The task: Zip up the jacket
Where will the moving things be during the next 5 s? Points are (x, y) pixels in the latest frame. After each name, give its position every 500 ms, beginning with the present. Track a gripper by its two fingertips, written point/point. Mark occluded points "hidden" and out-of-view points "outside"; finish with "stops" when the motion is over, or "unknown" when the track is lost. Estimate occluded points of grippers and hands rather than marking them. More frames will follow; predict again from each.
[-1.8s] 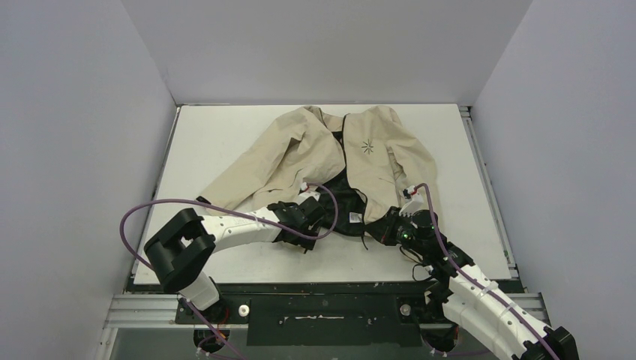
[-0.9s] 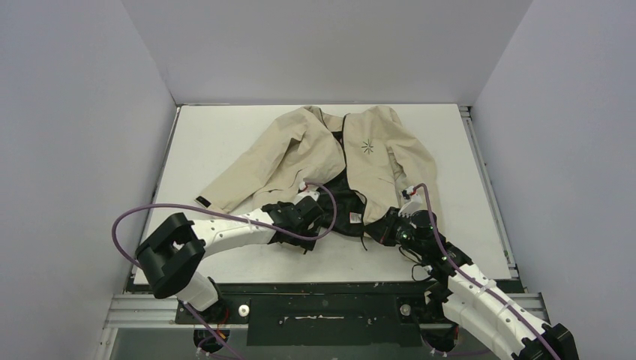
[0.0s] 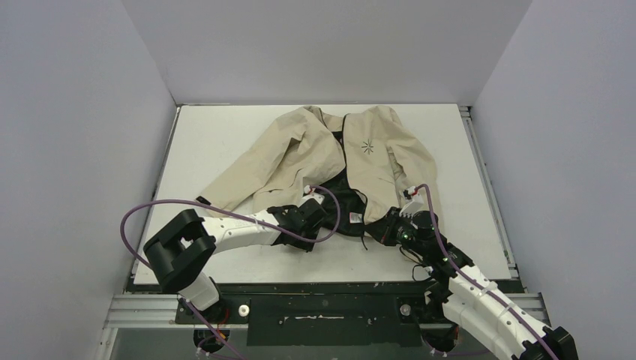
beige zip-up jacket: (334, 172) (334, 172) (334, 172) (334, 173) (334, 182) (333, 195) (333, 201) stops
robot's left gripper: (293, 238)/(307, 244) (303, 240)/(306, 241) (304, 241)/(306, 241) (317, 217)/(318, 217) (324, 192)/(325, 192) (320, 183)/(321, 183) (322, 186)/(322, 187) stops
robot's right gripper: (365, 227)/(366, 227) (365, 227)/(366, 227) (365, 227)/(367, 227) (365, 217)/(366, 217) (360, 200)/(361, 199) (355, 196)/(355, 195) (348, 197)/(348, 196) (341, 198)/(341, 197) (335, 200)/(335, 198) stops

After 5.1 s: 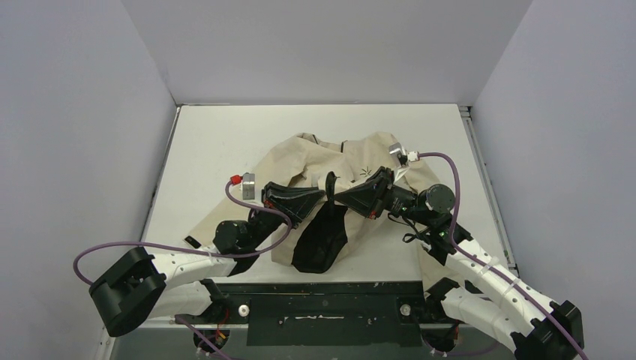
robot's left gripper: (324, 188)/(324, 189) (327, 190)/(327, 191) (327, 191)/(328, 192) (329, 193)/(329, 194) (329, 192)/(330, 193) (333, 200)/(333, 201) (331, 228)/(331, 229) (327, 249)/(328, 249) stops
robot's right gripper: (334, 195)/(335, 194) (334, 194)/(335, 193) (337, 191)/(338, 190) (338, 190)/(339, 189) (335, 190)/(336, 190) (340, 193)/(341, 192) (339, 221)/(340, 221) (347, 232)/(354, 228) (346, 232)/(353, 228) (328, 280)/(338, 273) (326, 257)/(338, 251)

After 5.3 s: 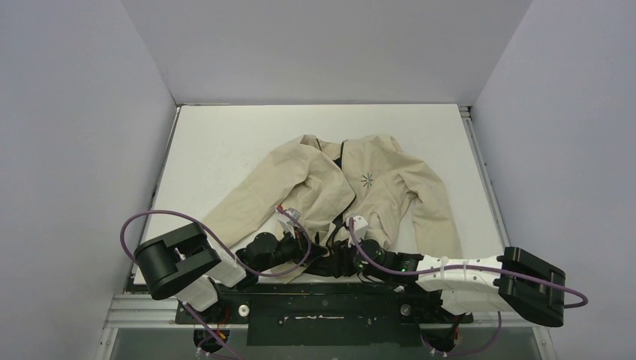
robot's left gripper: (327, 249)/(328, 249) (327, 249)/(328, 249) (333, 242)/(334, 243) (332, 237)/(333, 237) (331, 234)/(332, 234) (331, 238)/(332, 238) (330, 246)/(331, 246) stops
robot's right gripper: (323, 262)/(334, 256) (323, 263)/(326, 261) (328, 256)/(329, 255) (329, 241)/(331, 240) (328, 232)/(329, 231) (328, 229)/(334, 229) (334, 235)/(342, 235) (331, 264)/(340, 262) (333, 253)/(343, 250) (330, 255)/(337, 252) (329, 256)/(331, 255)

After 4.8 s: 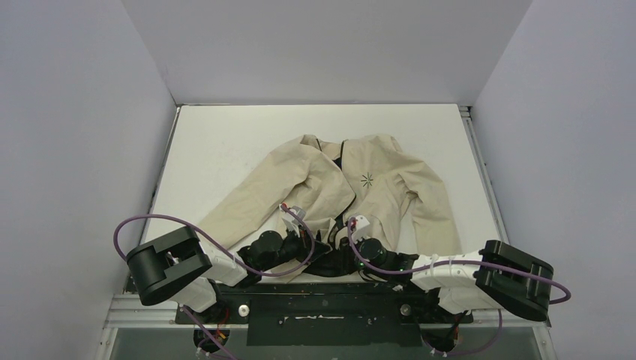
robot's left gripper: (329, 246)/(330, 247) (330, 245)/(330, 245) (330, 245)/(331, 246) (329, 243)/(330, 244) (332, 241)/(332, 242) (336, 236)/(336, 237) (336, 236)/(337, 237) (334, 240)/(334, 241) (327, 275)/(327, 276) (314, 238)/(319, 245) (301, 197)/(322, 214)
robot's right gripper: (329, 257)/(331, 255) (330, 258)/(332, 257) (333, 245)/(336, 245) (327, 232)/(329, 232) (328, 227)/(330, 227) (329, 220)/(330, 220) (328, 218)/(330, 218) (323, 221)/(324, 221) (320, 182)/(321, 182) (328, 193)/(329, 193) (328, 189)/(329, 189)

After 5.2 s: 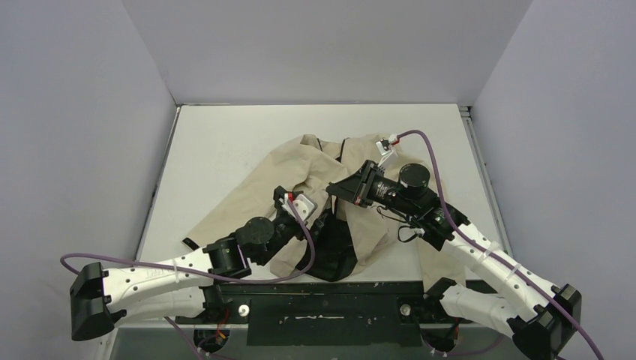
beige zip-up jacket: (333, 206) (333, 206) (333, 206) (333, 206) (333, 206) (333, 206) (334, 206) (342, 202) (358, 188) (360, 173) (360, 164)
robot's left gripper: (304, 192)/(327, 212) (314, 186)/(334, 203) (325, 187)/(330, 192) (331, 195)/(332, 197) (325, 207)/(326, 208) (323, 208)/(324, 210) (305, 201)/(306, 202) (277, 184)/(278, 185) (276, 141)/(277, 142) (259, 108)/(260, 109) (242, 106)/(243, 106)
robot's right gripper: (327, 188)/(328, 188) (327, 188)/(328, 188) (328, 190)/(329, 190) (328, 183)/(329, 184) (326, 186)/(327, 187) (334, 186)/(335, 187) (354, 172)/(355, 173) (385, 135)/(386, 136) (426, 105)/(428, 106) (449, 98)/(450, 99) (464, 97)/(465, 99)

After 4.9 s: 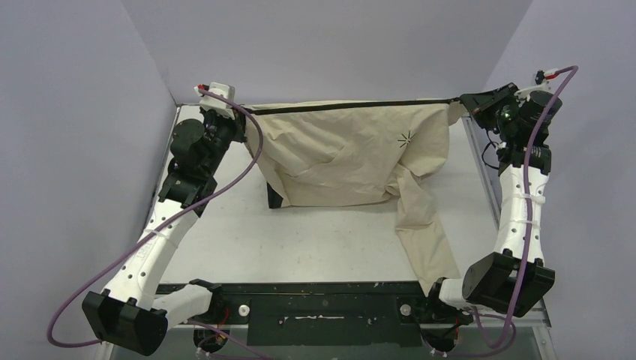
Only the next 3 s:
beige zip-up jacket: (361, 164) (355, 166) (351, 168) (358, 176) (344, 178) stops
robot's left gripper: (243, 105)/(245, 105) (231, 110)/(232, 111) (218, 114)/(220, 114) (215, 122)/(248, 128) (211, 148)/(242, 143) (208, 176)/(239, 169) (197, 175)/(230, 166)
robot's right gripper: (465, 97)/(465, 98) (460, 99)/(461, 101) (477, 98)/(478, 99) (481, 99)/(484, 108) (454, 120)/(464, 137) (399, 140)/(423, 146) (420, 150)/(456, 153)

